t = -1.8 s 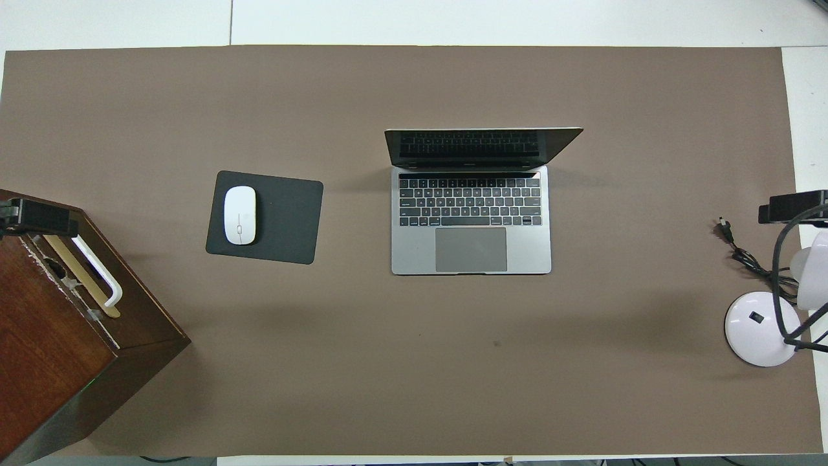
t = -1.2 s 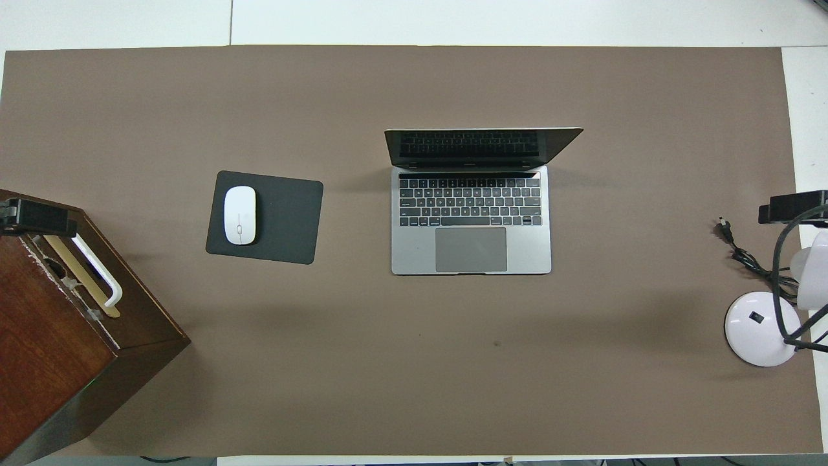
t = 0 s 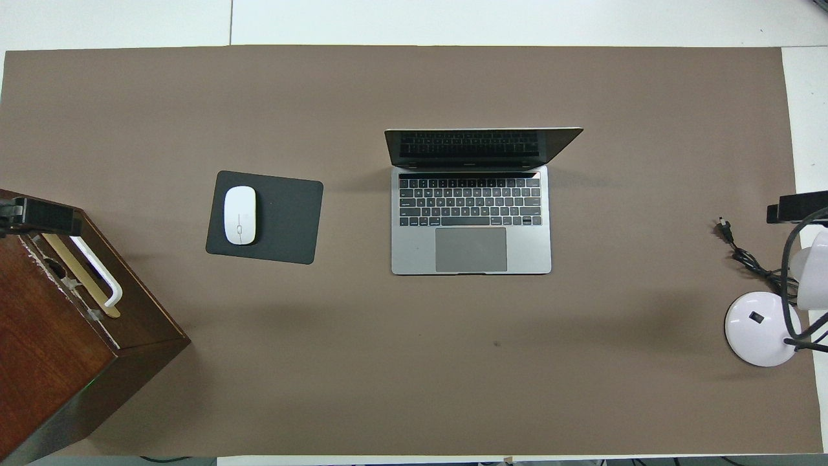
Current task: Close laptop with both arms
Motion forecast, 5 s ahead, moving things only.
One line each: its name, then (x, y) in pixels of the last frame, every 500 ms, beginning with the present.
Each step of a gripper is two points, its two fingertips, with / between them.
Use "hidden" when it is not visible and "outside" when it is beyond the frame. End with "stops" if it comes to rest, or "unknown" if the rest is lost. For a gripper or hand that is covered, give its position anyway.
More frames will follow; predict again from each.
robot's left gripper: (72, 226)/(0, 229) (70, 226)/outside (64, 227)/(17, 230) (37, 209)/(37, 209) (37, 183)/(36, 183) (66, 167)/(65, 167) (135, 171)/(134, 171) (210, 185)/(209, 185) (283, 205)/(283, 205) (339, 220)/(338, 220) (368, 234)/(368, 233)
robot's right gripper: outside/(773, 214) outside/(780, 215) outside/(788, 215) outside/(787, 212) outside/(788, 210) outside/(794, 198) (816, 159)/(816, 159) (776, 100)/(776, 100) (753, 59)/(752, 59) (707, 44)/(706, 44) (651, 43)/(651, 43)

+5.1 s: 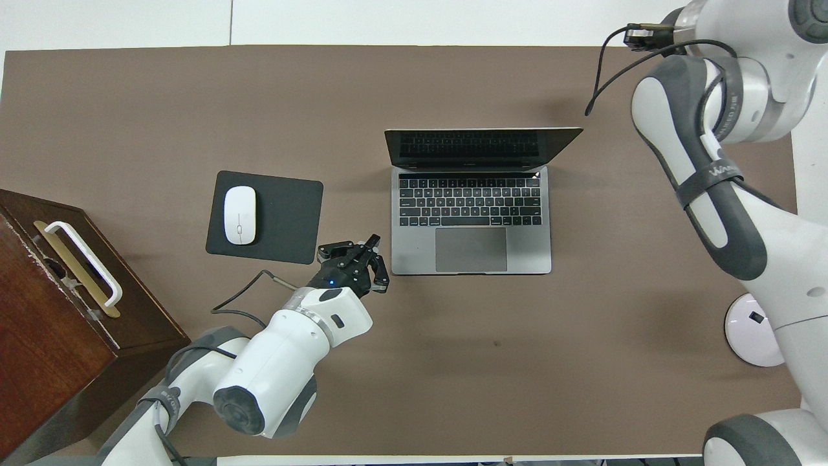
silver laptop: (475, 201) (475, 201) (475, 201) (475, 201) (475, 201) (475, 207) (474, 215) stops
robot's left gripper: (377, 236)/(377, 236) (396, 238)/(395, 238) (406, 251)/(406, 251) stops
robot's right gripper: (633, 44)/(632, 44) (578, 51)/(577, 51) (559, 52)/(558, 52) (532, 78)/(531, 78) (521, 107)/(520, 107) (511, 136)/(510, 136) (514, 158)/(513, 158) (510, 173)/(510, 173) (506, 177)/(505, 176) stops

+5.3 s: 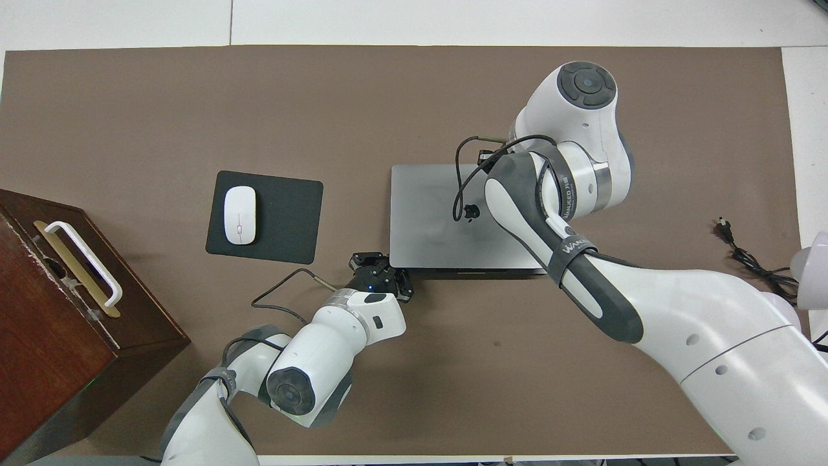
robot's left gripper: (400, 252)/(400, 251) (400, 251)/(400, 251) (400, 251)/(400, 251) (397, 249)/(396, 249) (393, 250)/(393, 250) (389, 257)/(389, 257) (381, 271)/(381, 270) (347, 283)/(346, 283) (293, 279)/(292, 279) (219, 268)/(201, 265) (158, 254)/(103, 259)
robot's right gripper: (499, 179)/(499, 179) (500, 176)/(500, 176) (571, 139)/(570, 139) (738, 104)/(721, 105) outside/(791, 115) (810, 175)/(745, 173) (780, 196)/(714, 197) (739, 198)/(672, 207) (738, 198)/(671, 208) (758, 204)/(692, 208) (758, 204)/(691, 208)

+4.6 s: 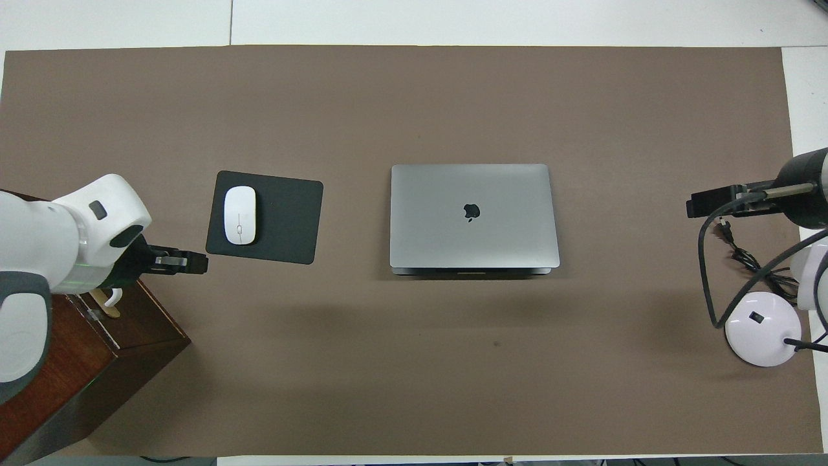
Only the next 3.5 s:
robot's left gripper: (201, 262)/(171, 260) (138, 252)/(83, 260) (80, 232)/(22, 246) (58, 206)/outside (108, 198)/(44, 203) (107, 206)/(43, 211) (101, 206)/(35, 211) (94, 205)/(27, 210)
robot's right gripper: (758, 204)/(691, 208) (758, 204)/(692, 208) (768, 204)/(702, 207) (775, 206)/(708, 209) stops

